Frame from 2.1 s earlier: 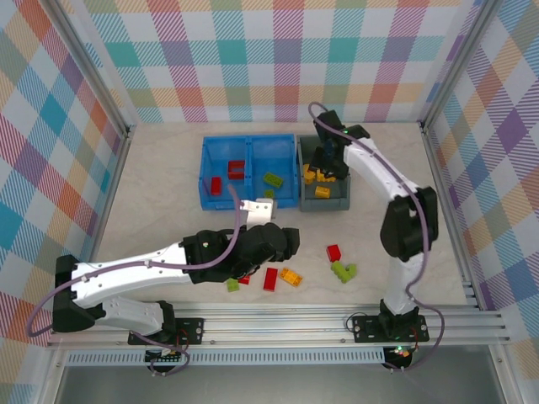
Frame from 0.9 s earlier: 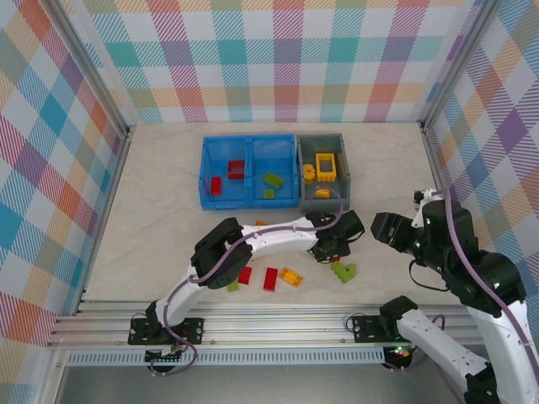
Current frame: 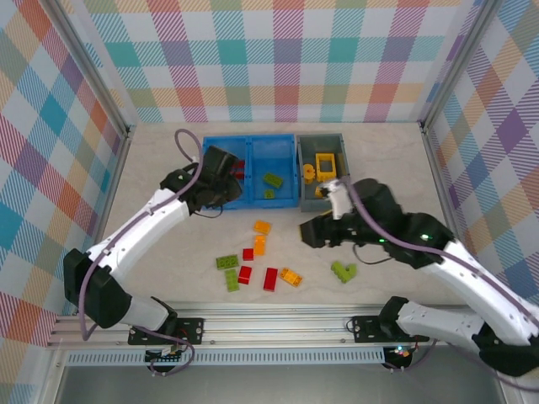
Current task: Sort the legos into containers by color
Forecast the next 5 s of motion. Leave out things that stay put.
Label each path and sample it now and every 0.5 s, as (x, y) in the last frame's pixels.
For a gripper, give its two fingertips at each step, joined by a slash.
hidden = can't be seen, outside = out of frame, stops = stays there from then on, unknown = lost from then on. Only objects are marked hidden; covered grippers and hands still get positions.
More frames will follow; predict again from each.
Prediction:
long green lego brick: (340, 272) (340, 272) (340, 272) (340, 272) (340, 272) (340, 272) (339, 273) (322, 255) (286, 206) (266, 183) (261, 183)
robot's left gripper: (227, 193)/(234, 190) (221, 192)/(229, 190) (218, 192)/(233, 188) (229, 189)/(249, 183) (264, 273)/(282, 278) (267, 272)/(286, 276) (266, 271)/(286, 275) (257, 263)/(277, 265) (222, 239)/(243, 237) (232, 241)/(254, 241) (243, 244)/(265, 245)
robot's right gripper: (299, 228)/(315, 220) (269, 223)/(286, 215) (271, 229)/(290, 222) (312, 253)/(334, 253) (322, 267)/(342, 263) (326, 269)/(342, 263) (331, 271)/(341, 267) (319, 252)/(326, 250) (269, 184)/(275, 183) (261, 173)/(266, 174) (255, 171)/(267, 173)

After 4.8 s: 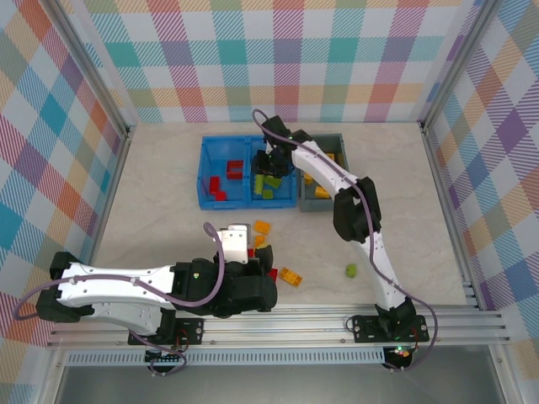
short orange-yellow lego brick: (262, 226) (262, 226) hidden hidden hidden hidden hidden hidden hidden (329, 186) (329, 186)
robot's left gripper: (242, 244)/(264, 245) (242, 240)/(266, 239) (244, 232)/(270, 238) (249, 226)/(272, 235) (257, 224)/(269, 228) (297, 197)/(311, 203) (324, 177)/(337, 181) (315, 174)/(330, 178) (317, 174)/(336, 178) (285, 150)/(303, 149) (193, 240)/(208, 235)
robot's right gripper: (255, 172)/(265, 174) (264, 153)/(278, 155) (295, 240)/(313, 235) (298, 254)/(316, 249) (299, 252)/(317, 248) (331, 202)/(354, 205) (351, 197)/(373, 205) (347, 204)/(368, 211) (345, 206)/(366, 212) (339, 214)/(359, 217) (293, 251)/(311, 248)

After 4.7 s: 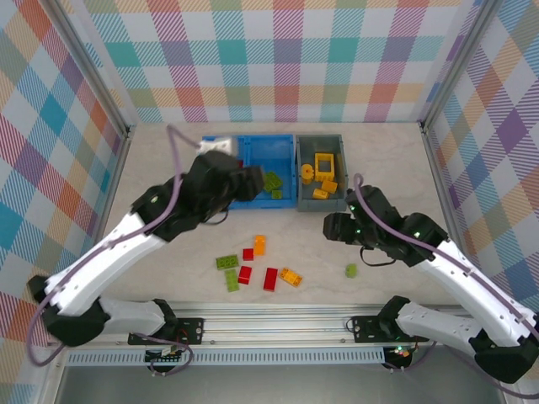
long yellow lego piece: (291, 277) hidden hidden hidden hidden hidden (322, 191) (315, 186) (310, 188) (305, 189) (305, 189)
robot's left gripper: (241, 175)/(258, 172) (184, 255)/(200, 249) (196, 265)/(211, 260) (199, 264)/(214, 259) (206, 262)/(222, 258) (216, 260)/(231, 256) (256, 229)/(273, 226) (293, 230)/(313, 233) (275, 229)/(296, 231) (254, 251)/(274, 253) (261, 274)/(281, 277)
robot's right gripper: (327, 225)/(347, 226) (271, 277)/(289, 274) (273, 278)/(294, 278) (284, 291)/(304, 278) (287, 282)/(301, 272) (290, 269)/(298, 264) (317, 188)/(325, 189) (307, 182)/(316, 185) (309, 176)/(321, 180) (306, 217)/(322, 216) (321, 266)/(337, 264)

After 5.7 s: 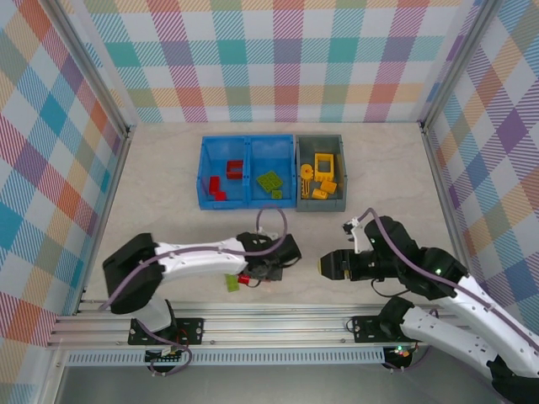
small green lego brick: (351, 270) (351, 270) (351, 270) (351, 270) (351, 270) hidden hidden hidden hidden (285, 187) hidden
long red lego brick: (268, 272) (223, 197) (228, 187) (233, 191) (236, 190) stops
robot's left gripper: (262, 267)/(271, 268) (217, 193)/(226, 190) (223, 186)/(231, 183) (220, 187)/(236, 182) (241, 201)/(259, 198) (276, 272)/(295, 276) (270, 258)/(290, 260) (223, 218)/(244, 214) (226, 219)/(246, 216) (226, 222)/(246, 219) (211, 235)/(232, 232)
robot's right gripper: (318, 266)/(333, 265) (252, 248)/(268, 239) (227, 227)/(245, 217) (239, 226)/(258, 218) (336, 252)/(357, 257) (344, 270)/(361, 276) (339, 259)/(345, 260) (269, 192)/(275, 192) (278, 186)/(286, 185) (267, 182)/(280, 179) (272, 176)/(289, 174)

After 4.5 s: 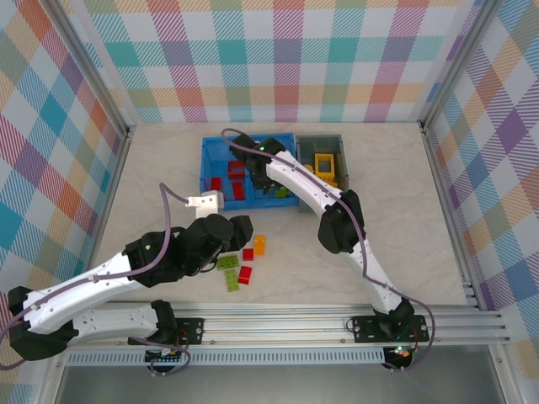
sloped red lego brick: (244, 275) (244, 275) hidden hidden hidden hidden hidden hidden (228, 193) stops
robot's left gripper: (226, 222)/(246, 219) (211, 235)/(232, 232) (230, 259)/(251, 259) (235, 273)/(253, 274) (239, 275)/(256, 277) (247, 268)/(256, 270) (222, 205)/(232, 203) (220, 187)/(228, 184) (219, 188)/(235, 184) (207, 161)/(222, 155) (204, 236)/(218, 231)
robot's right gripper: (266, 182)/(280, 179) (272, 177)/(290, 175) (280, 278)/(295, 271) (284, 287)/(301, 280) (287, 290)/(303, 283) (287, 289)/(303, 282) (250, 258)/(268, 250) (235, 224)/(254, 220) (231, 226)/(249, 222) (246, 236)/(264, 232) (249, 242)/(270, 243)

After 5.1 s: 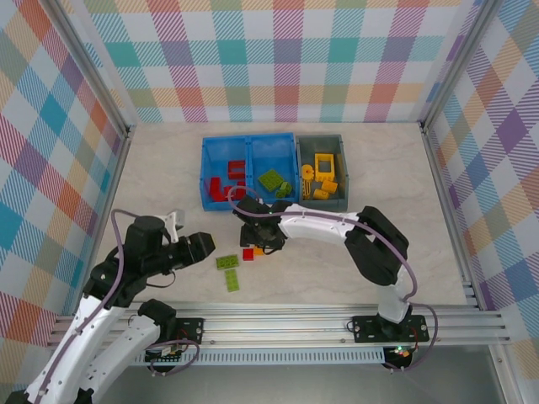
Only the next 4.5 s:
stepped orange-yellow lego brick: (259, 245) (259, 245) (278, 214) (297, 183) (312, 159) (308, 162) stops
robot's left gripper: (203, 247)/(215, 241) (206, 251)/(218, 245) (216, 235)/(227, 228) (273, 223)/(288, 222) (303, 199)/(319, 201) (303, 198)/(319, 200) (263, 214)/(282, 213) (237, 245)/(257, 245) (243, 249)/(259, 249) (248, 250)/(258, 250)
robot's right gripper: (248, 242)/(268, 243) (255, 244)/(264, 245) (283, 208)/(292, 210) (315, 164)/(323, 167) (306, 152)/(312, 156) (303, 152)/(314, 160) (311, 145)/(325, 152) (280, 279)/(296, 268) (275, 286)/(292, 275) (276, 284)/(293, 273)

